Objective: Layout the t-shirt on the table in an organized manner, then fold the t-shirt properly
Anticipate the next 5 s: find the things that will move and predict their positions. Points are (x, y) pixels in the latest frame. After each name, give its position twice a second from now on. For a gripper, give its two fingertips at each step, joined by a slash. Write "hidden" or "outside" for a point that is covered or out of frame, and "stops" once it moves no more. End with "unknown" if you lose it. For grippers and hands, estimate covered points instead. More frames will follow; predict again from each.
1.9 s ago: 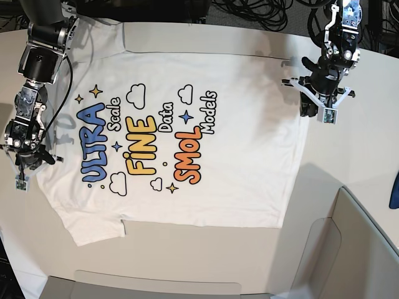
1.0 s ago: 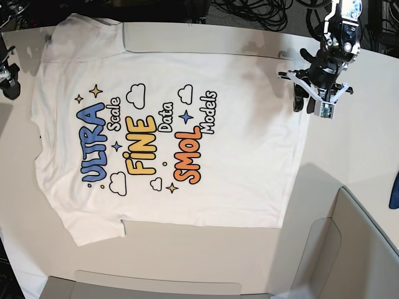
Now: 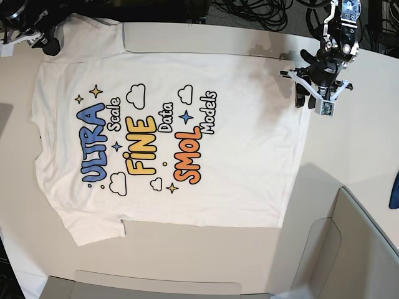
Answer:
white printed t-shirt: (166, 135) (166, 135) (166, 135) (166, 135) (166, 135) (167, 133) (164, 140) (160, 159) stops
robot's left gripper: (278, 101)/(267, 98) (278, 101)/(268, 99) (307, 96)/(299, 99) (293, 70)/(287, 74) (273, 73)/(273, 73) (272, 81)/(271, 81) (270, 112)/(270, 112) (264, 151)/(264, 151) (271, 149)/(271, 149) (275, 146)/(269, 149) (287, 157)/(280, 161)
robot's right gripper: (61, 61)/(57, 56) (67, 59)/(66, 59) (73, 63)/(73, 63) (72, 63)/(72, 62) (67, 60)/(67, 60) (60, 53)/(59, 53) (54, 95)/(54, 95) (49, 138)/(49, 138) (66, 147)/(65, 147) (69, 147)/(65, 145) (55, 172)/(42, 168)

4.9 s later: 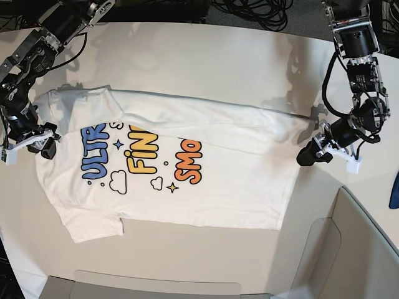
robot's left gripper: (286, 154)/(279, 159) (281, 141)/(273, 144) (280, 136)/(272, 139) (279, 133)/(272, 136) (279, 133)/(272, 136) (279, 133)/(272, 136) (280, 133)/(272, 136) (304, 126)/(299, 132) (301, 124)/(296, 130) (285, 133)/(279, 139) (285, 129)/(278, 138)
robot's right gripper: (56, 167)/(44, 162) (47, 107)/(42, 98) (54, 123)/(50, 113) (46, 119)/(40, 108) (47, 117)/(40, 107) (54, 117)/(45, 104) (56, 121)/(52, 115) (58, 117)/(57, 116) stops

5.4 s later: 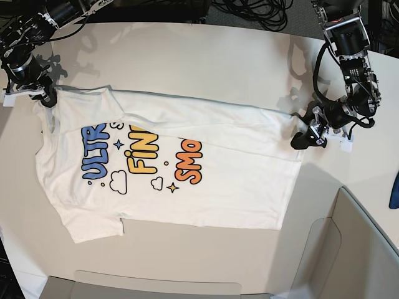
white printed t-shirt: (161, 161) (161, 161) (159, 149) (161, 129) (164, 112) (163, 107) (165, 104) (161, 102) stops
robot's left gripper: (285, 135)/(279, 145) (283, 139)/(282, 139) (284, 127)/(283, 128) (281, 103)/(281, 104) (291, 85)/(291, 85) (287, 73)/(286, 74) (295, 71)/(289, 78) (297, 69)/(290, 77) (297, 83)/(289, 89) (295, 94)/(286, 100) (294, 95)/(286, 101)
robot's right gripper: (58, 117)/(57, 116) (56, 113)/(55, 112) (45, 105)/(44, 104) (36, 78)/(35, 77) (38, 61)/(37, 60) (39, 57)/(38, 56) (41, 58)/(33, 52) (14, 58)/(6, 51) (14, 58)/(7, 51) outside outside

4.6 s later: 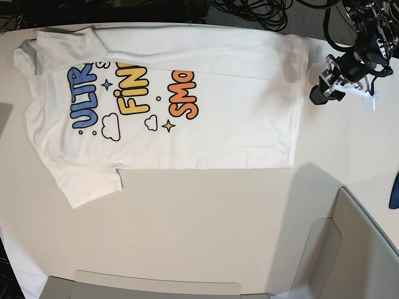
robot's left gripper: (294, 94)/(286, 100) (294, 94)/(286, 100) (294, 95)/(286, 101) (298, 119)/(291, 126) (298, 133)/(292, 139) (287, 144)/(279, 149) (290, 149)/(280, 152) (282, 150)/(272, 153) (270, 150)/(270, 150) stops
robot's right gripper: outside outside outside outside (8, 152)/outside (24, 168)/(15, 166) (27, 170)/(18, 168) (29, 170)/(19, 167) (35, 170)/(26, 168) (58, 192)/(48, 191) (66, 200)/(48, 196)

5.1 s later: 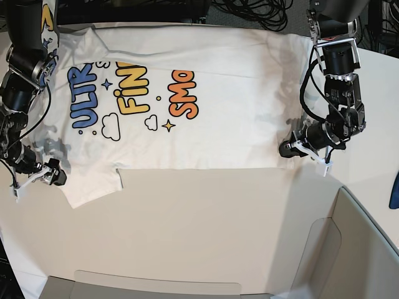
white printed t-shirt: (159, 102) (159, 102) (159, 102) (159, 102) (159, 104) (160, 102) (160, 94) (163, 82) (165, 73) (165, 70) (165, 69)
robot's left gripper: (270, 150)/(270, 150) (270, 150)/(270, 150) (271, 150)/(270, 150) (270, 149)/(270, 149) (270, 150)/(270, 151) (267, 154)/(267, 154) (261, 143)/(260, 143) (275, 122)/(274, 122) (275, 106)/(275, 106) (274, 93)/(273, 93) (277, 88)/(269, 86)
robot's right gripper: (69, 198)/(51, 193) (76, 191)/(58, 186) (65, 192)/(49, 184) (71, 191)/(59, 185) (65, 183)/(64, 182) (49, 181)/(48, 180) (37, 170)/(35, 171) (42, 135)/(41, 135) (36, 110)/(34, 111) (47, 94)/(45, 94) (50, 94)/(48, 95)

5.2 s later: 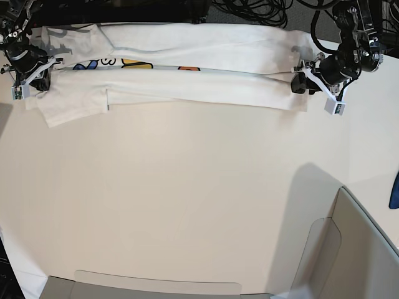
robot's left gripper: (278, 89)/(269, 86) (278, 89)/(269, 87) (275, 89)/(266, 87) (274, 90)/(266, 87) (271, 95)/(262, 92) (270, 100)/(261, 98) (269, 98)/(261, 97) (269, 101)/(261, 100) (269, 101)/(261, 100) (268, 103)/(260, 101) (268, 106)/(260, 105)
robot's right gripper: (49, 94)/(48, 94) (54, 95)/(43, 98) (35, 125)/(24, 123) (59, 135)/(50, 132) (53, 132)/(53, 132) (47, 129)/(46, 129) (71, 83)/(71, 83) (78, 60)/(78, 61) (95, 50)/(95, 50) (99, 50)/(98, 51) (114, 62)/(96, 80)

